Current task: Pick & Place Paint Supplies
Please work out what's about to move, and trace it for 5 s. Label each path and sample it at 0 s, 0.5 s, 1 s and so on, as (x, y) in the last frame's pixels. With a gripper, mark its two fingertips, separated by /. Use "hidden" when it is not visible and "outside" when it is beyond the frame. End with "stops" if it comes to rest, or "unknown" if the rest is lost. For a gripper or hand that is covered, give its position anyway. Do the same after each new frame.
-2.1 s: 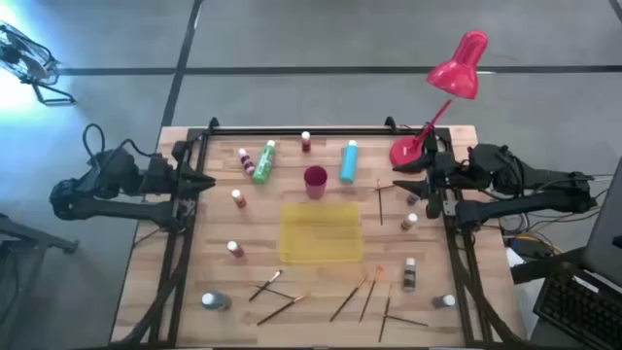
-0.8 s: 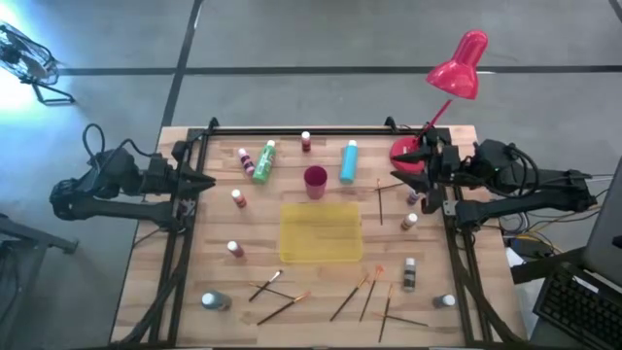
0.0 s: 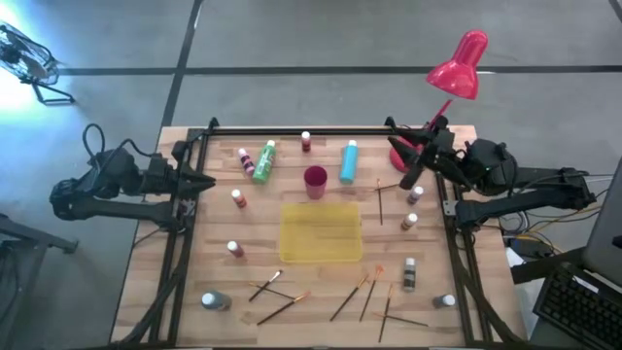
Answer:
robot's right gripper: (388, 137)/(393, 130) (376, 165)/(380, 154) (368, 184)/(370, 176) (369, 193)/(370, 187) (367, 190)/(367, 183) (364, 190)/(364, 182) (367, 191)/(367, 186) stops

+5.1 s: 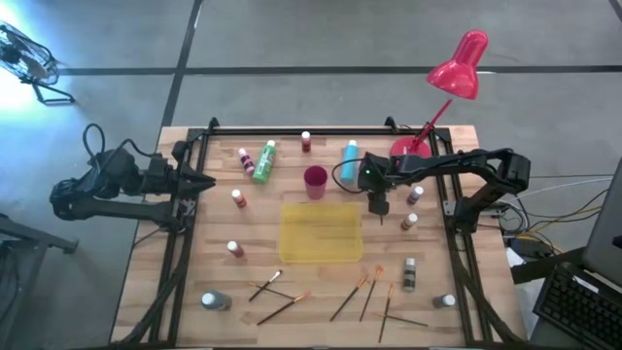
small thin paintbrush: (389, 187) (389, 187) (389, 187) (389, 187) (389, 187) (389, 187) hidden hidden (332, 169) (317, 167) (311, 165)
robot's right gripper: (366, 196)/(367, 187) (364, 193)/(365, 187) (364, 195)/(365, 187) (364, 195)/(365, 189) (362, 192)/(362, 191) (364, 186)/(364, 186) (357, 166)/(357, 166) (342, 161)/(342, 161) (324, 159)/(324, 159) (311, 155)/(311, 155) (306, 150)/(306, 150)

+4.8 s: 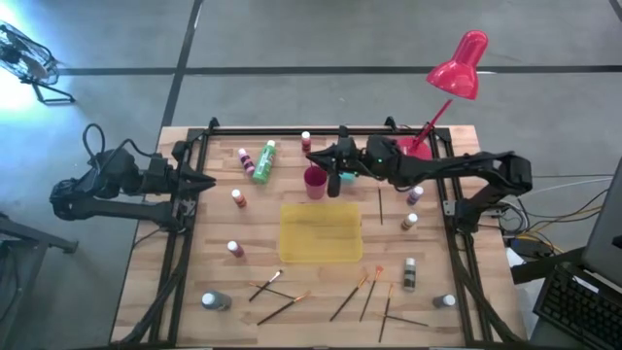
small thin paintbrush: (312, 165) (310, 165) (314, 170) (315, 173) hidden hidden hidden (320, 182) stops
robot's right gripper: (306, 154)/(306, 154) (303, 155)/(303, 155) (307, 161)/(307, 161) (309, 163)/(309, 163) (306, 167)/(306, 167) (306, 167)/(306, 167) (306, 170)/(308, 165) (310, 159)/(313, 150) (332, 174)/(333, 164) (350, 201)/(350, 193) (361, 241)/(361, 232)

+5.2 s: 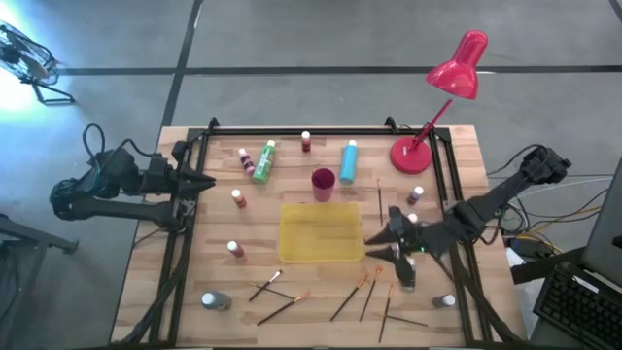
robot's right gripper: (366, 255)/(366, 247) (362, 291)/(363, 281) (368, 310)/(371, 300) (372, 323)/(375, 312) (374, 319)/(377, 307) (374, 321)/(376, 312) (376, 317)/(377, 314) (379, 316)/(379, 316) (365, 282)/(365, 282) (347, 256)/(347, 256) (323, 234)/(323, 234)

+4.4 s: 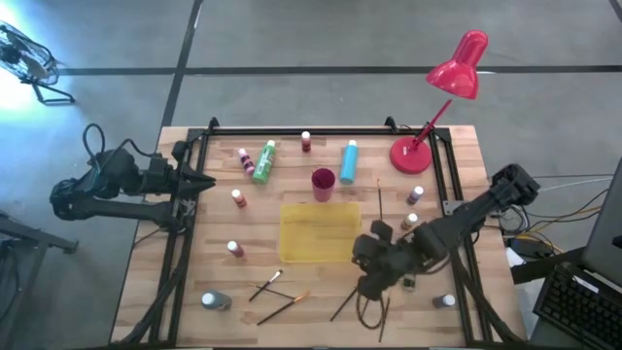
thin black-handled paintbrush: hidden hidden hidden hidden hidden (323, 165) (319, 169) (318, 174) (319, 177) stops
robot's right gripper: (352, 260)/(352, 260) (328, 239)/(328, 239) (312, 204)/(312, 204) (309, 174)/(309, 174) (317, 154)/(317, 154) (319, 154)/(319, 154) (313, 159)/(313, 159) (311, 163)/(311, 163) (311, 167)/(311, 167) (312, 168)/(312, 168) (312, 172)/(314, 166)

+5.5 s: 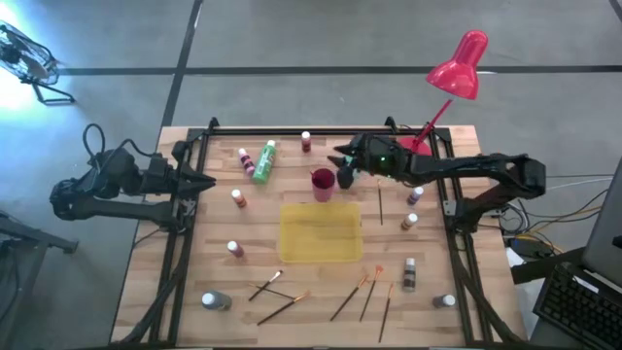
light blue paint bottle: (349, 162) (349, 162) (349, 162) (351, 163) (353, 164) (355, 164) (356, 164) (362, 165) (358, 157) stops
robot's right gripper: (329, 155)/(335, 147) (354, 137)/(361, 134) (345, 137)/(355, 136) (339, 138)/(353, 138) (341, 140)/(353, 142) (344, 148)/(357, 149) (347, 147)/(355, 148) (353, 148)/(358, 148) (350, 133)/(355, 132) (354, 130)/(359, 128) (353, 136)/(359, 133)

